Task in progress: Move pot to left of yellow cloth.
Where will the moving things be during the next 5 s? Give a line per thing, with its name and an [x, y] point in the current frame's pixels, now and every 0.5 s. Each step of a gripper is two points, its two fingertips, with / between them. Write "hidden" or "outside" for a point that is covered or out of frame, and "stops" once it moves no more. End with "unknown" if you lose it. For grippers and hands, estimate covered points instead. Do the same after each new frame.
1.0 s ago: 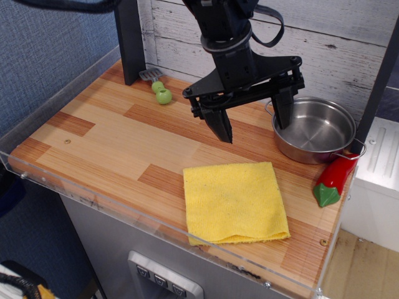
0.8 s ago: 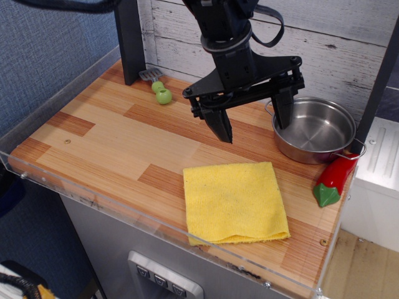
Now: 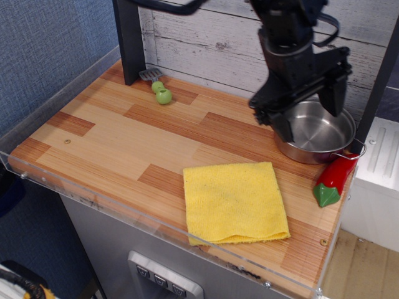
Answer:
silver metal pot: [314, 130] [314, 130] [314, 130] [315, 131] [315, 130] [315, 129] [322, 109] [316, 80] [228, 70] [172, 67] [139, 88]
black robot gripper: [289, 141]/[335, 115] [287, 159]/[328, 133] [285, 163]/[322, 140] [284, 161]/[302, 147] [282, 157]/[297, 146] [281, 152]/[294, 142] [282, 135]/[295, 123] [266, 113]/[280, 101] [180, 108]/[193, 95] [130, 104]/[144, 92] [103, 121]/[116, 110]

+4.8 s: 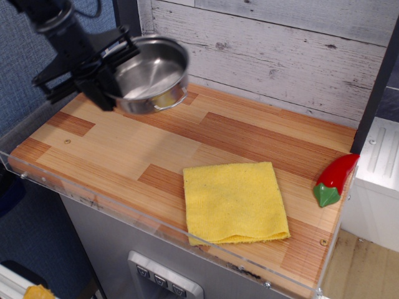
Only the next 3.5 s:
silver metal pot: [144, 75] [131, 108] [120, 130] [113, 137] stops
black robot gripper: [108, 110]/[121, 98] [95, 137]/[108, 126] [86, 157]/[98, 147] [81, 165]/[93, 155] [75, 166]/[102, 151] [69, 161]/[111, 140] [68, 130]/[113, 109] [64, 97]/[112, 78]

